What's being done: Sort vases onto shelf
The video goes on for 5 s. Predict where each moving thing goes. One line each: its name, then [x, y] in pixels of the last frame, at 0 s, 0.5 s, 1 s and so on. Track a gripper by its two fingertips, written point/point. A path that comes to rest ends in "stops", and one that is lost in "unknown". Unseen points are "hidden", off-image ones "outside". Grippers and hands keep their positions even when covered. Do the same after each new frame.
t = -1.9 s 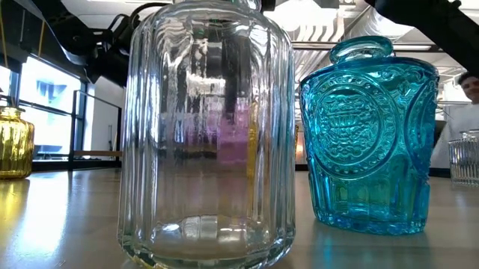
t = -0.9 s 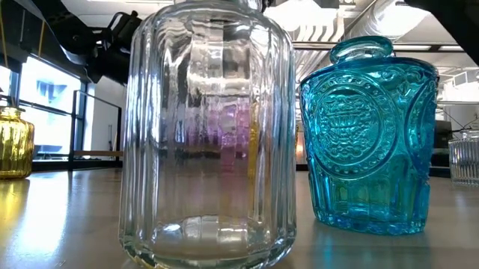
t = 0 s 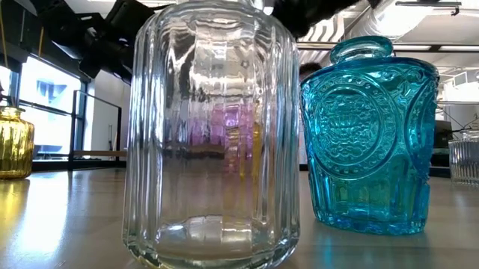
purple glass vase: [227, 133] [221, 133] [216, 133] [213, 131] [213, 121] [213, 118] [213, 116] [213, 118] [213, 120] stops
robot's left gripper: [204, 102]/[203, 100] [232, 127]/[234, 118] [248, 128]/[251, 118] [252, 122]/[254, 117] [245, 87]/[246, 79] [209, 64]/[213, 58] [221, 85]/[225, 80] [224, 95]/[228, 91] [225, 105]/[229, 102] [226, 108]/[231, 105] [226, 114]/[231, 111]
robot's right gripper: [246, 41]/[246, 41] [261, 47]/[261, 47] [262, 50]/[262, 50] stops

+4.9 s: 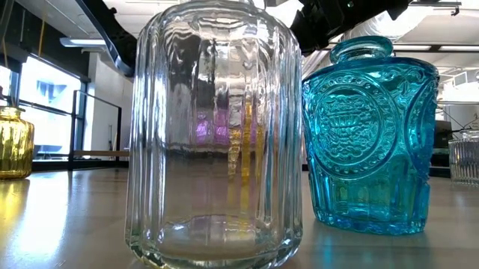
robot's left gripper: [225, 111]/[230, 108] [227, 115]/[232, 112] [226, 115]/[231, 113] [225, 117]/[231, 114] [222, 116]/[229, 114] [219, 119]/[226, 118] [212, 109]/[218, 108] [208, 119]/[212, 118] [203, 131]/[204, 131] [207, 136]/[207, 136] [209, 134]/[209, 134]

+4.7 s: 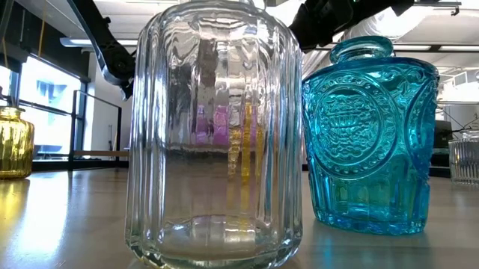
small clear ribbed vase: [469, 158] [469, 158] [469, 158] [469, 158] [469, 158] [469, 158] [469, 158] [469, 158] [476, 157] [458, 116] hidden
robot's left gripper: [208, 135]/[208, 135] [207, 131]/[207, 131] [199, 113]/[199, 113] [195, 85]/[195, 85] [206, 83]/[206, 83] [209, 92]/[209, 92] [208, 93]/[208, 93] [208, 93]/[208, 93] [208, 93]/[208, 93] [209, 95]/[209, 95] [206, 104]/[206, 104]
robot's right gripper: [265, 50]/[265, 50] [266, 51]/[266, 51] [270, 64]/[270, 64] [271, 59]/[271, 59] [277, 71]/[277, 71] [342, 89]/[342, 89] [437, 101]/[437, 100] [477, 123]/[477, 119] outside [450, 136]/[450, 135] [360, 87]/[360, 87]

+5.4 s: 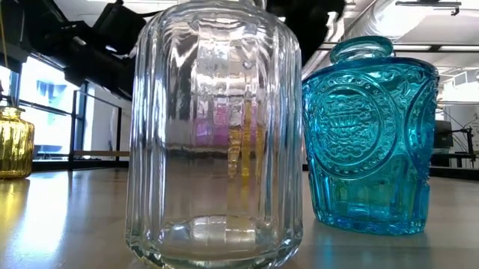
robot's left gripper: [196, 120]/[196, 120] [173, 120]/[173, 120] [172, 118]/[172, 118] [171, 118]/[171, 118] [171, 118]/[171, 118] [172, 118]/[172, 118] [174, 114]/[174, 114] [201, 104]/[200, 101] [206, 104]/[206, 103] [200, 111]/[200, 111] [197, 113]/[197, 113]
robot's right gripper: [284, 84]/[284, 85] [243, 124]/[243, 124] [240, 133]/[239, 133] [235, 133]/[231, 133] [222, 104]/[219, 106] [223, 88]/[223, 88] [231, 87]/[231, 87] [288, 86]/[288, 86] [367, 86]/[374, 86] [376, 113]/[394, 111] [373, 132]/[384, 131]

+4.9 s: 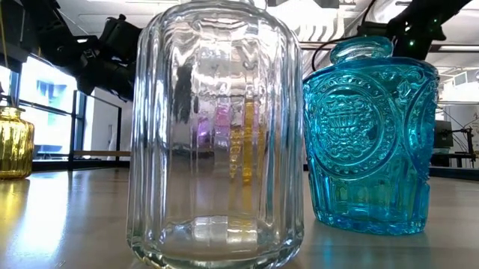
robot's left gripper: [197, 113]/[197, 113] [197, 113]/[197, 113] [195, 110]/[195, 110] [194, 110]/[194, 109] [173, 99]/[173, 99] [166, 104]/[166, 104] [165, 103]/[165, 103] [163, 109]/[163, 109] [163, 110]/[163, 110] [162, 111]/[162, 111] [159, 101]/[155, 94]
robot's right gripper: [372, 131]/[386, 131] [367, 127]/[372, 127] [354, 125]/[358, 125] [317, 68]/[319, 71] [238, 26]/[241, 31] [170, 66]/[174, 70] [170, 95]/[174, 98] [167, 94]/[176, 102] [168, 50]/[173, 55] [166, 45]/[166, 45] [247, 46]/[247, 46]

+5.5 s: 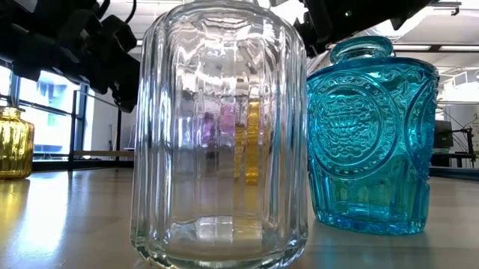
robot's left gripper: [168, 96]/[160, 81] [177, 103]/[170, 88] [187, 104]/[181, 92] [188, 103]/[184, 92] [190, 96]/[188, 91] [189, 71]/[188, 64] [177, 69]/[180, 65] [182, 79]/[186, 77] [190, 90]/[194, 89] [195, 98]/[200, 98] [195, 108]/[199, 107]
robot's right gripper: [264, 54]/[264, 54] [265, 56]/[265, 56] [265, 58]/[265, 58] [266, 60]/[266, 60] [266, 60]/[266, 60] [267, 63]/[267, 63] [267, 62]/[267, 62] [267, 63]/[267, 63] [268, 65]/[268, 65] stops

